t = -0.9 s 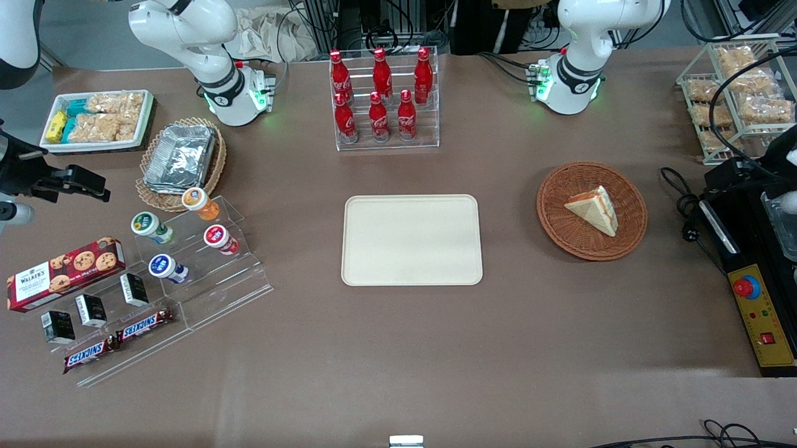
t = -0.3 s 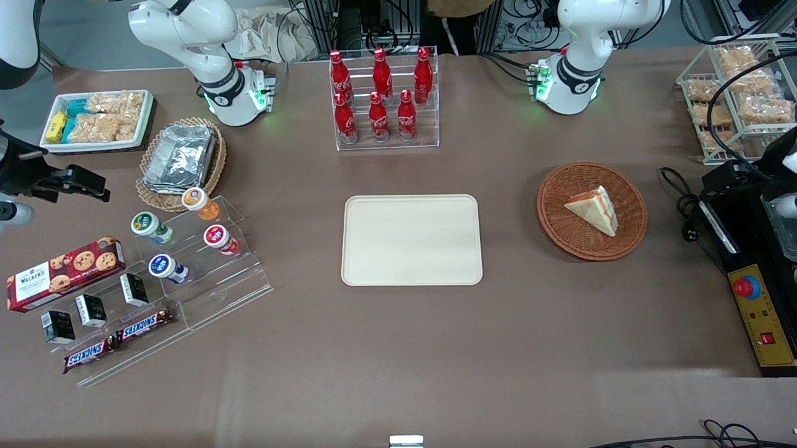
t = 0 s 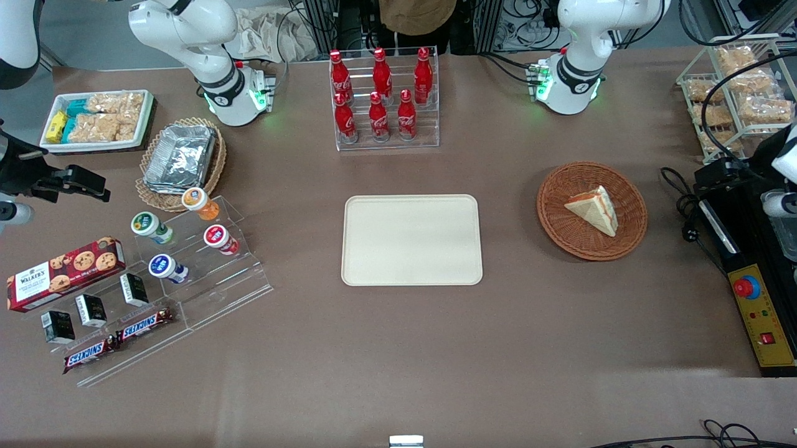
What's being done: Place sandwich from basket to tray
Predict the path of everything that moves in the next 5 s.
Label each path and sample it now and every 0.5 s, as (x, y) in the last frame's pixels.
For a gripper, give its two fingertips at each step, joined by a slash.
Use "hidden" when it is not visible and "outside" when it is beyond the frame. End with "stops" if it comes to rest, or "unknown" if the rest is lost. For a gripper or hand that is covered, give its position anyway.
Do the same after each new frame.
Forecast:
triangular sandwich: (594, 209) (594, 209) (594, 209) (594, 209) (594, 209) (594, 209) (594, 209) (594, 211) (602, 210) (633, 206) (645, 208)
gripper: (695, 192)/(747, 191) (663, 186)/(709, 184) (628, 184)/(664, 174) (616, 191)/(644, 177) (601, 202)/(621, 184) (594, 214)/(608, 192) (584, 216)/(598, 193) (583, 213)/(591, 201) (590, 211)/(596, 202) (621, 201)/(630, 192) (639, 206)/(650, 197)

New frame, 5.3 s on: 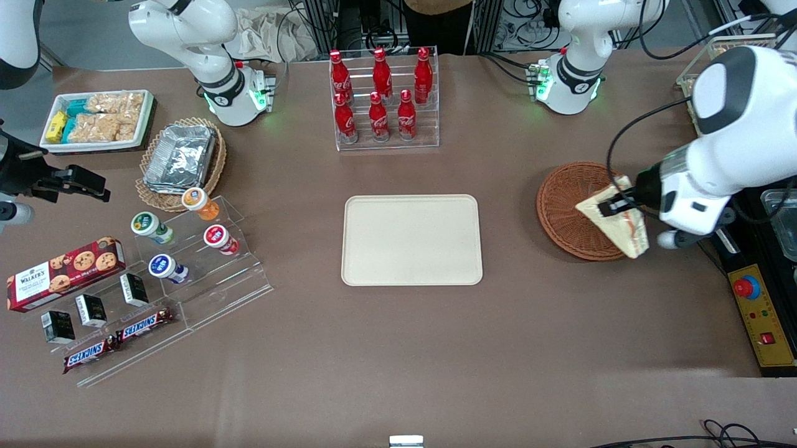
triangular sandwich: (619, 215) (540, 218) (507, 227) (484, 234) (470, 237) stops
gripper: (601, 212)/(614, 205) (525, 210)/(539, 206) (479, 223)/(489, 222) (468, 226)/(477, 225) (461, 229)/(469, 230) (460, 227)/(468, 227) (460, 226)/(469, 226) (453, 224)/(480, 225) (460, 223)/(494, 224) (481, 224)/(519, 222) (541, 227)/(583, 226)

